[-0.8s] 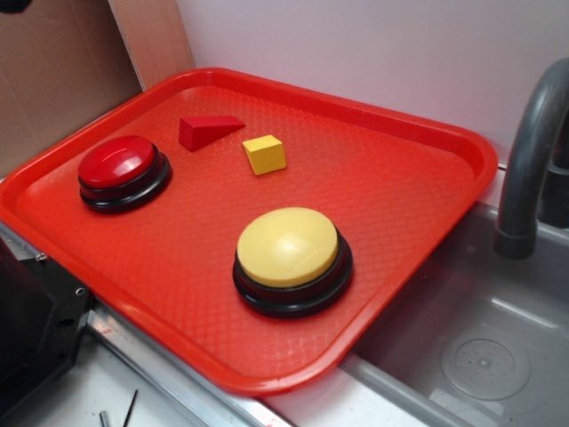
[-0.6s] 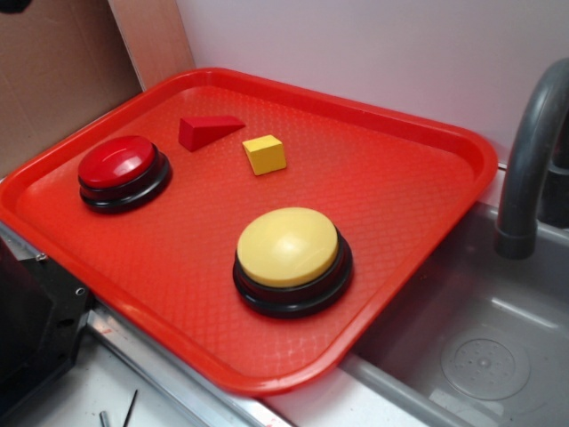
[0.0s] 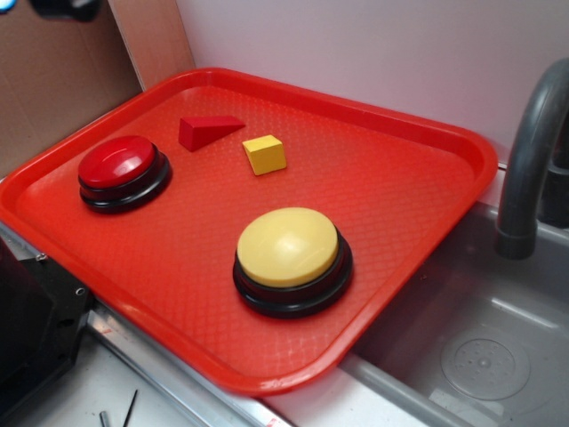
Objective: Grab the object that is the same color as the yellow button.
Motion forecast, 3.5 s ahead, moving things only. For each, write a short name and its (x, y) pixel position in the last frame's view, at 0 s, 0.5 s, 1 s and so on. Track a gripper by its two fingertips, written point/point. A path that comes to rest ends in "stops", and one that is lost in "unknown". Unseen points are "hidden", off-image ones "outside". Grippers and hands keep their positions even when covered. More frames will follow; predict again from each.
yellow wedge block: (264, 155) (264, 155) (264, 155) (264, 155) (265, 154) (267, 153) (243, 135) (183, 89)
robot's right gripper: (6, 11)/(73, 17) (117, 46)/(199, 29) (184, 88)/(255, 67) (220, 130)/(285, 114) (235, 155)/(298, 141) (247, 167)/(294, 155) (238, 162)/(285, 152) (181, 100)/(234, 93)

